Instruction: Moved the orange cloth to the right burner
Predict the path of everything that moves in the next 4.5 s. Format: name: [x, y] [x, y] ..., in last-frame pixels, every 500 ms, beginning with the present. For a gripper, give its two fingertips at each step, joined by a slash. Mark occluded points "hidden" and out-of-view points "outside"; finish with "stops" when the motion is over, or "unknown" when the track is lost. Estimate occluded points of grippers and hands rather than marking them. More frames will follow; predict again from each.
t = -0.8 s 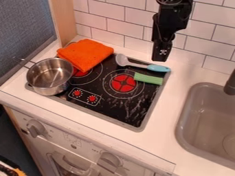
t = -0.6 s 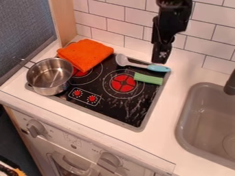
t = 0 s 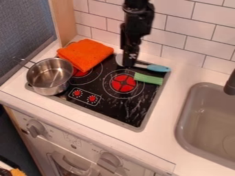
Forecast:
orange cloth: [85, 54] [85, 54] [85, 54] [85, 54] [85, 55] [93, 66] [105, 82] [115, 90] [118, 94] [118, 94]
spoon with blue handle: [141, 65] [141, 65] [141, 65] [141, 65] [141, 65] [145, 66] [159, 71] [165, 71] stops
green toy celery: [148, 79] [148, 79] [148, 79] [148, 79] [148, 79] [148, 79] [149, 80] [153, 83] [155, 83] [155, 83]
black robot gripper: [123, 49]/[128, 66] [93, 36]/[101, 51] [79, 38]/[88, 52] [76, 45]/[85, 57] [77, 49]/[85, 61] [84, 59]/[94, 73] [97, 73]/[108, 88] [106, 81]/[117, 97] [108, 82]/[119, 98] [110, 60]/[121, 79]

